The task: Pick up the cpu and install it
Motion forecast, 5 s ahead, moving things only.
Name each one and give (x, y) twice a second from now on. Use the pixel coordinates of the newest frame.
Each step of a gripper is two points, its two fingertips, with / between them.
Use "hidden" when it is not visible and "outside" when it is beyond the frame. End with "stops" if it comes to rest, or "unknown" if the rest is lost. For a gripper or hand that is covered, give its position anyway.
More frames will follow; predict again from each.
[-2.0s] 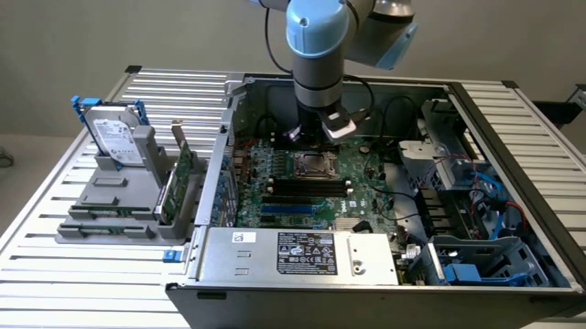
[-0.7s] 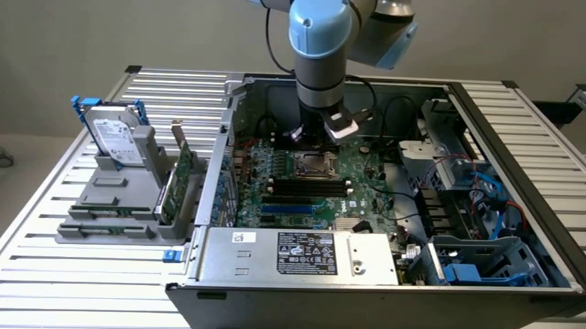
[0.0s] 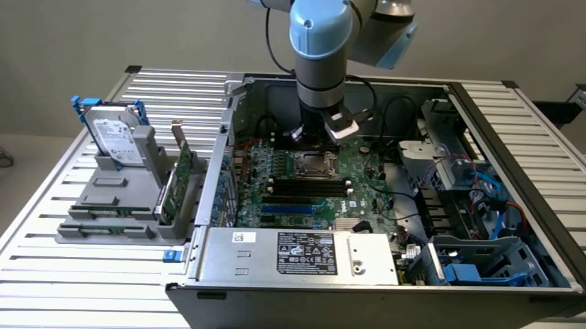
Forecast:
gripper: (322, 149)/(322, 149) (321, 147)/(321, 147) (321, 143)/(321, 142) (321, 138)/(321, 137) (321, 136)/(322, 136) (322, 135)/(322, 135) (321, 137)/(321, 136) (320, 139)/(320, 139) (315, 139)/(315, 139) (310, 138)/(310, 138) (306, 137)/(306, 137)

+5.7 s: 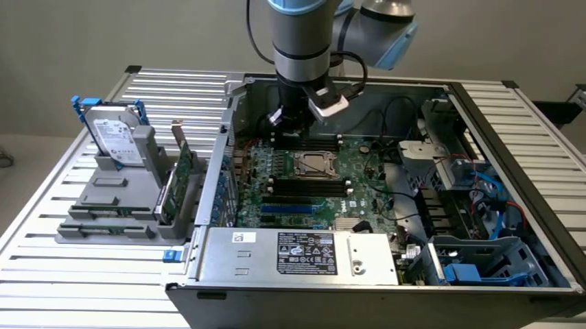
gripper: (303, 136)/(303, 135) (301, 135)/(301, 134) (299, 134)/(299, 134) (298, 134)/(298, 134) (299, 137)/(299, 137) (299, 141)/(299, 141) (299, 144)/(300, 144) (300, 148)/(300, 148) (300, 153)/(301, 153) (301, 158)/(301, 157) (301, 161)/(301, 161)

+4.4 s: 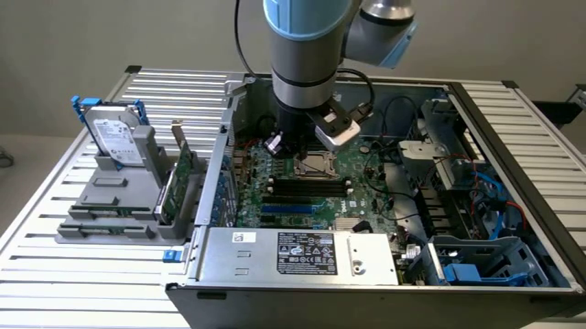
gripper: (301, 157)/(301, 157) (301, 161)/(301, 160) (301, 164)/(301, 164) (301, 166)/(301, 166) stops

